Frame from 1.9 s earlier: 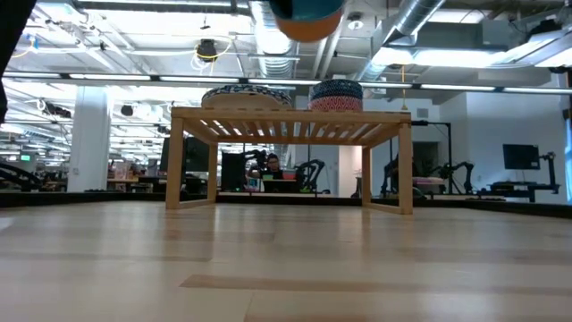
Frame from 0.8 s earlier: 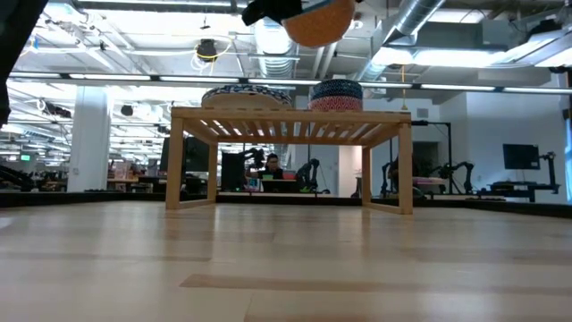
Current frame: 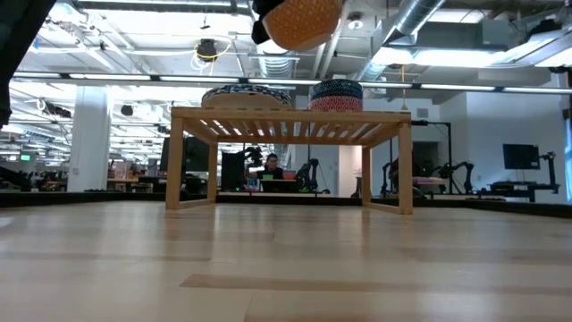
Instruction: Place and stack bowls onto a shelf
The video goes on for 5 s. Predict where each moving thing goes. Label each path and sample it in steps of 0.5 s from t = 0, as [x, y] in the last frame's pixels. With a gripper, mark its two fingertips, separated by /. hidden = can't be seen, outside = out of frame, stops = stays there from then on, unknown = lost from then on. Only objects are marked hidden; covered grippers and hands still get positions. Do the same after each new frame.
orange bowl with teal interior: [302, 17] [299, 14] [291, 8] [267, 15] [267, 19] [279, 20] [273, 32] [273, 21] [272, 11] [272, 9] [277, 13]
robot's left gripper: [300, 34]/[300, 34] [295, 34]/[296, 33] [291, 30]/[291, 29] [263, 42]/[263, 41] [253, 23]/[254, 23] [269, 32]/[270, 32] [265, 47]/[265, 47] [266, 44]/[266, 44] [279, 24]/[279, 23] [281, 17]/[281, 15] [281, 19]/[282, 12]
robot's right gripper: [345, 11]/[335, 6] [343, 5]/[336, 3] outside outside outside outside [321, 40]/[310, 27] [315, 23]/[304, 10] [317, 20]/[305, 9] [311, 9]/[307, 5] [315, 18]/[311, 15]

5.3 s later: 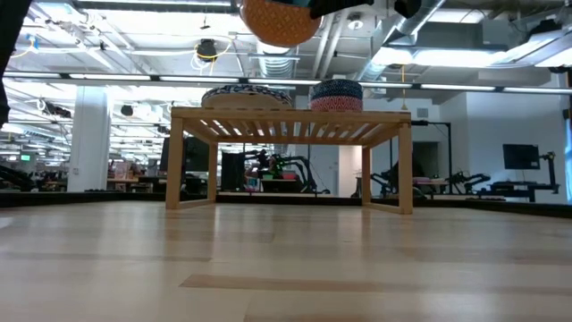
orange bowl with teal interior: [282, 17] [284, 18] [287, 20] [292, 23] [307, 32] [328, 44] [331, 70] [335, 86] [338, 79] [336, 81] [335, 83]
robot's left gripper: [290, 15]/[291, 7] [293, 11]/[293, 8] [290, 10]/[291, 7] outside outside outside [230, 7]/[230, 7] [219, 9]/[219, 9] [219, 7]/[219, 7] [209, 2]/[209, 2] [190, 9]/[191, 7]
robot's right gripper: [315, 21]/[312, 18] [312, 22]/[310, 21] [309, 21]/[306, 18] [316, 36]/[314, 34] [324, 43]/[323, 41] [336, 42]/[335, 41] [335, 73]/[335, 73] [336, 88]/[335, 88] [339, 71]/[339, 71] stops

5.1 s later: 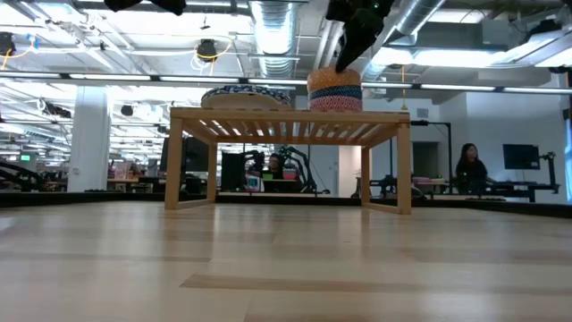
black-and-white patterned bowl with red interior: hidden hidden hidden hidden hidden hidden hidden [91, 92] [225, 35] [281, 26] [285, 46]
robot's left gripper: [186, 12]/[188, 7] [162, 53]/[166, 46] [48, 109]/[46, 102] outside outside outside outside [80, 113]/[80, 113] [223, 44]/[223, 44] [267, 32]/[267, 32] [274, 58]/[275, 58]
robot's right gripper: [338, 72]/[336, 74] [330, 41]/[331, 46] outside outside outside outside [365, 10]/[375, 29] [349, 14]/[360, 37] [320, 9]/[329, 29] outside/[335, 8] [336, 7]/[326, 1]

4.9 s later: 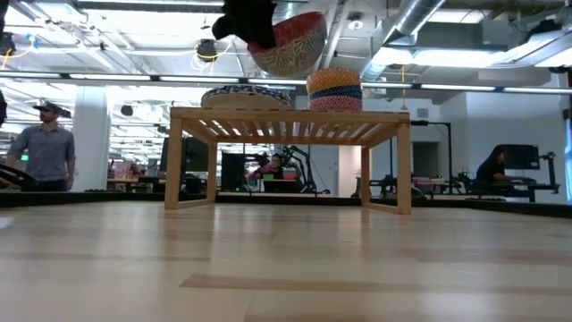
black-and-white patterned bowl with red interior: [288, 45] [273, 50] [262, 43] [251, 36] [244, 35] [245, 20] [248, 13] [250, 13] [252, 17] [259, 17] [260, 12]
robot's left gripper: [275, 59]/[275, 59] [262, 64]/[262, 64] [256, 65]/[256, 65] [254, 56]/[254, 55] [250, 58]/[250, 57] [252, 44]/[252, 43] [255, 34]/[255, 33] [257, 30]/[257, 28] [258, 36]/[258, 35] [264, 30]/[265, 24] [271, 16]/[273, 9]
robot's right gripper: outside [318, 11]/[305, 1] [308, 38]/[294, 28] [304, 32]/[291, 22] [305, 49]/[289, 39] [293, 33]/[275, 20] [298, 28]/[280, 16] [297, 24]/[286, 17] [296, 30]/[285, 23] [291, 31]/[287, 29] [289, 32]/[286, 30]

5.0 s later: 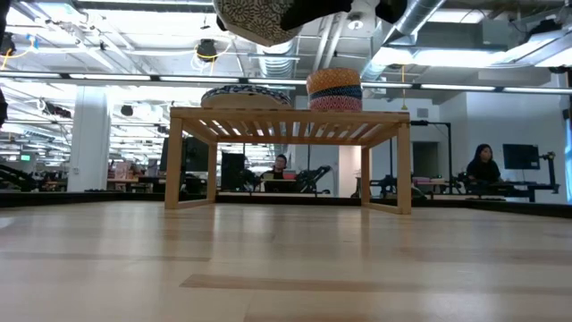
black-and-white patterned bowl with red interior: [260, 12] [263, 17] [264, 18] [278, 6] [318, 32] [330, 52] [336, 72] [338, 77] [337, 65] [335, 62] [333, 62]
robot's left gripper: [271, 16]/[273, 9] [271, 10]/outside [273, 10]/outside outside outside outside outside outside outside [290, 27]/[297, 17] [298, 52]/[304, 45]
robot's right gripper: [289, 32]/[286, 30] [291, 34]/[288, 32] [290, 36]/[287, 34] [296, 18]/[294, 17] [321, 40]/[320, 40] [331, 56]/[330, 56] [338, 79]/[337, 79] [340, 82]/[339, 82] [337, 74]/[336, 73] [340, 60]/[339, 60] [329, 63]/[329, 63]

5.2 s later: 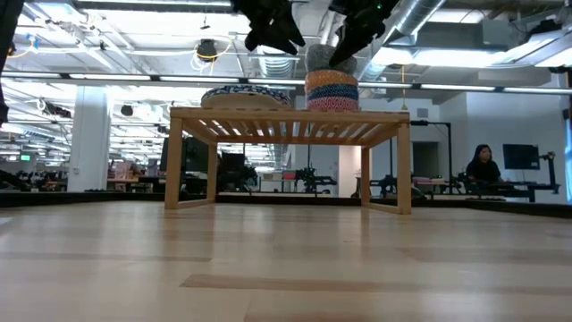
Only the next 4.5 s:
black-and-white patterned bowl with red interior: [332, 62] [332, 66] [333, 71] [333, 72] [333, 71] [333, 70] [333, 70] [331, 70] [329, 71] [327, 75]
robot's right gripper: [330, 65]/[329, 65] [332, 74]/[331, 75] [333, 75]/[332, 75] [333, 75]/[332, 76] [332, 67]/[331, 68] [332, 64]/[330, 66] [332, 65]/[330, 66] [330, 61]/[327, 64] [336, 52]/[331, 57] [342, 65]/[336, 71]

